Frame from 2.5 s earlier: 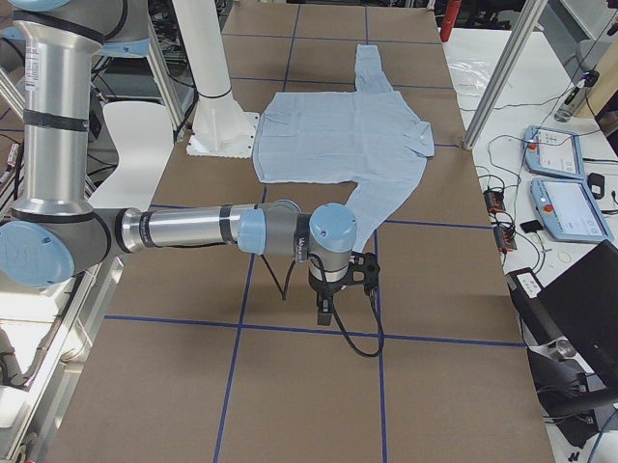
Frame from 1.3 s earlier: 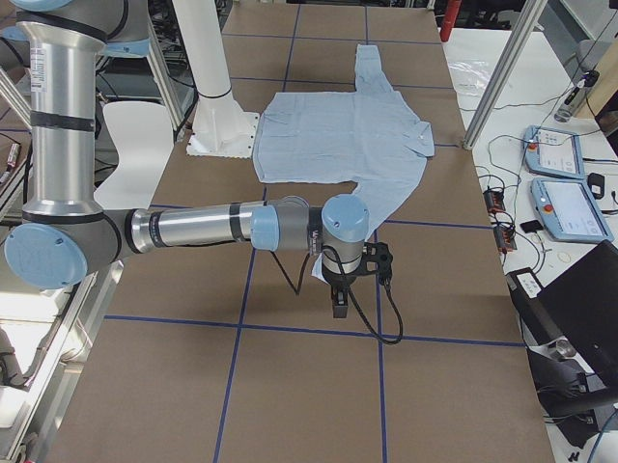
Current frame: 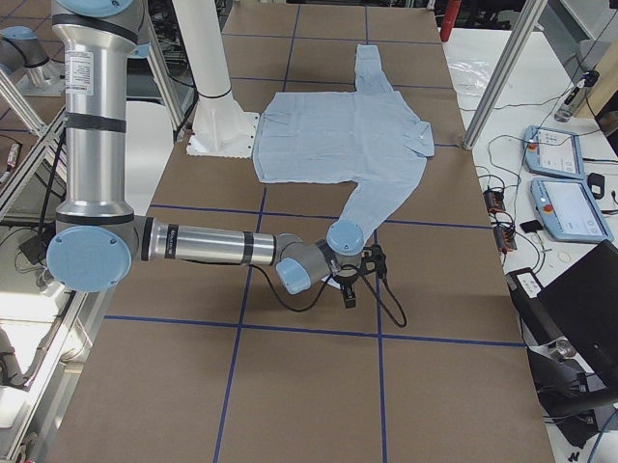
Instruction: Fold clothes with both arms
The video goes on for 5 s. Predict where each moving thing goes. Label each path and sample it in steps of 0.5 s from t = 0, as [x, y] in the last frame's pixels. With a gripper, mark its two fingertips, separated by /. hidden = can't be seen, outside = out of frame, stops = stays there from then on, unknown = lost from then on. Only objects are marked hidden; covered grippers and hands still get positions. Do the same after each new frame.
robot's right gripper: [342, 273]/[348, 301] [339, 259]/[342, 285] [331, 263]/[334, 289] [327, 267]/[329, 290] [325, 270]/[327, 290] [325, 274]/[326, 288] [325, 271]/[327, 284] [327, 272]/[328, 277] [333, 258]/[333, 258] [355, 193]/[355, 193] [376, 119]/[376, 119]

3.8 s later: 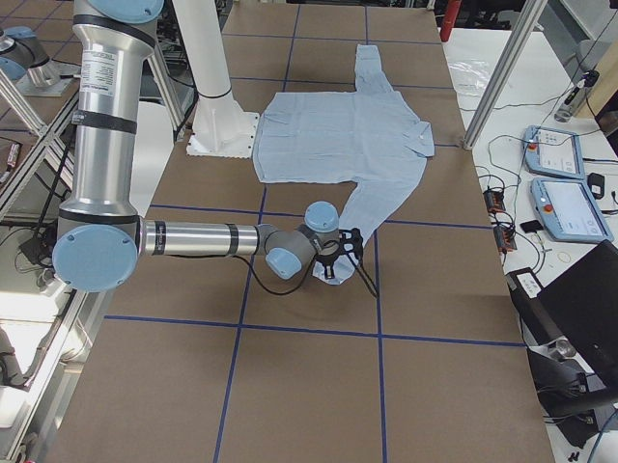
light blue shirt: [348, 146] [347, 142] [346, 139] [346, 135] stops
robot's left gripper: outside outside outside outside outside outside outside outside outside [364, 12]/[366, 19] [362, 29]/[366, 37]
robot's right gripper: [329, 269]/[329, 269] [342, 228]/[342, 228] [369, 150]/[369, 150] [383, 94]/[383, 94] [377, 81]/[377, 81] [373, 90]/[373, 90] [373, 88]/[373, 89] [368, 71]/[374, 85] [366, 68]/[371, 83] [367, 77]/[371, 90] [364, 101]/[371, 115]

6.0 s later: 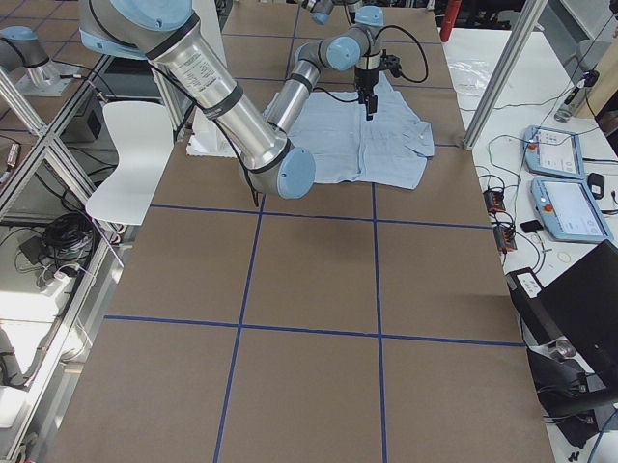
robot's left gripper: [361, 37]/[364, 44] [360, 39]/[363, 45] [359, 41]/[361, 48] [358, 42]/[361, 48] [359, 43]/[361, 48] [359, 43]/[361, 48] [358, 43]/[360, 48] [358, 43]/[360, 48] [361, 45]/[361, 45] [368, 41]/[368, 41] [385, 34]/[385, 35]
robot's right gripper: [361, 105]/[369, 120] [360, 104]/[368, 119] [360, 104]/[368, 119] [359, 103]/[367, 118] [358, 104]/[366, 119] [358, 104]/[366, 119] [358, 104]/[365, 119] [358, 104]/[365, 120] [358, 105]/[365, 121] [355, 111]/[362, 127] [346, 131]/[352, 147]

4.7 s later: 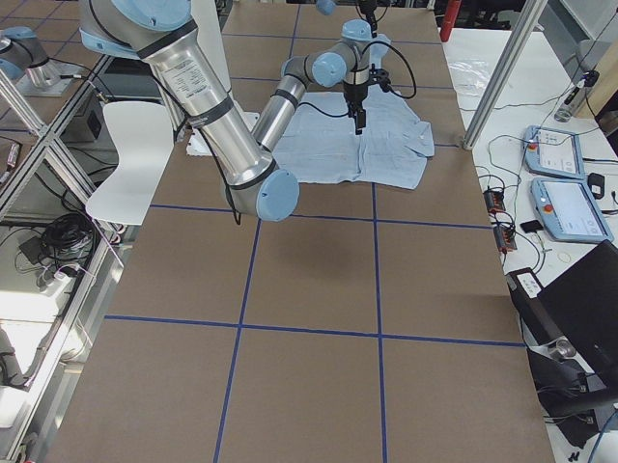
robot's left gripper: [375, 36]/[375, 37] [390, 35]/[390, 35] [383, 51]/[384, 51] [382, 88]/[382, 88] [364, 132]/[366, 132] [354, 132]/[364, 136] [350, 102]/[358, 107] [339, 79]/[344, 85] stops
robot's right gripper: [351, 119]/[358, 135] [342, 138]/[348, 154] [340, 144]/[346, 160] [340, 145]/[346, 161] [340, 146]/[346, 162] [338, 150]/[343, 168] [318, 149]/[320, 166] [288, 160]/[288, 177] [272, 169]/[271, 186] [266, 173]/[265, 189] [264, 175]/[263, 190]

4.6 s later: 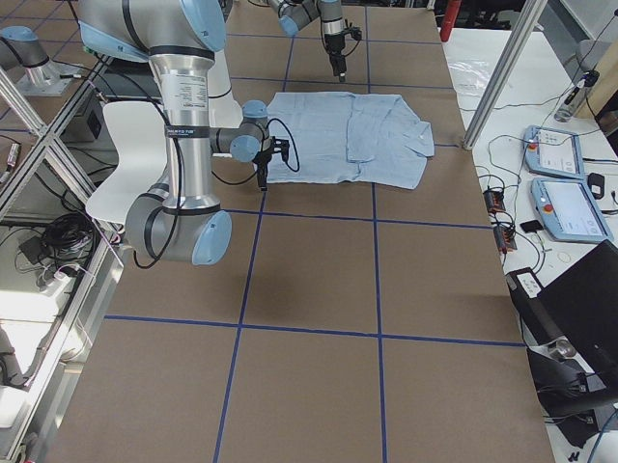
robot's left gripper: [337, 77]/[342, 83] [337, 77]/[342, 83] [337, 77]/[342, 83] [337, 78]/[343, 84] [335, 77]/[340, 83] [303, 79]/[309, 86] [274, 88]/[280, 97] [273, 91]/[277, 100] [276, 92]/[280, 100] stops
robot's right gripper: [266, 174]/[264, 190] [264, 175]/[263, 190] [264, 179]/[264, 187] [264, 182]/[264, 184] [265, 176]/[265, 176] [265, 167]/[265, 168] stops

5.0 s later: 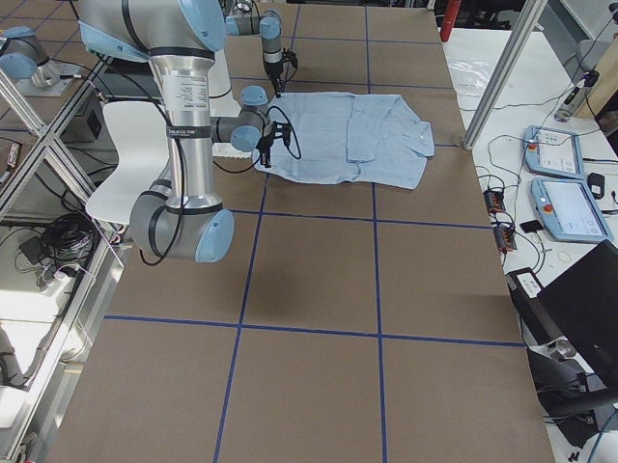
light blue shirt: [343, 138] [346, 137] [350, 137] [357, 136] [361, 136] [364, 135] [369, 135] [374, 134] [380, 133] [384, 133] [385, 135]
robot's left gripper: [278, 96]/[279, 98] [282, 94]/[282, 94] [292, 85]/[292, 85] [300, 80]/[300, 80] [307, 72]/[307, 72] [310, 69]/[310, 69] [320, 62]/[320, 62] [343, 56]/[343, 56] [363, 60]/[363, 60] [385, 65]/[385, 65] [394, 72]/[394, 72]
robot's right gripper: [268, 167]/[268, 167] [272, 165]/[272, 165] [287, 155]/[287, 156] [298, 149]/[298, 149] [306, 144]/[306, 145] [313, 144]/[313, 144] [327, 139]/[327, 140] [352, 135]/[352, 136] [376, 135]/[375, 136] [394, 143]/[394, 143] [402, 145]/[402, 146]

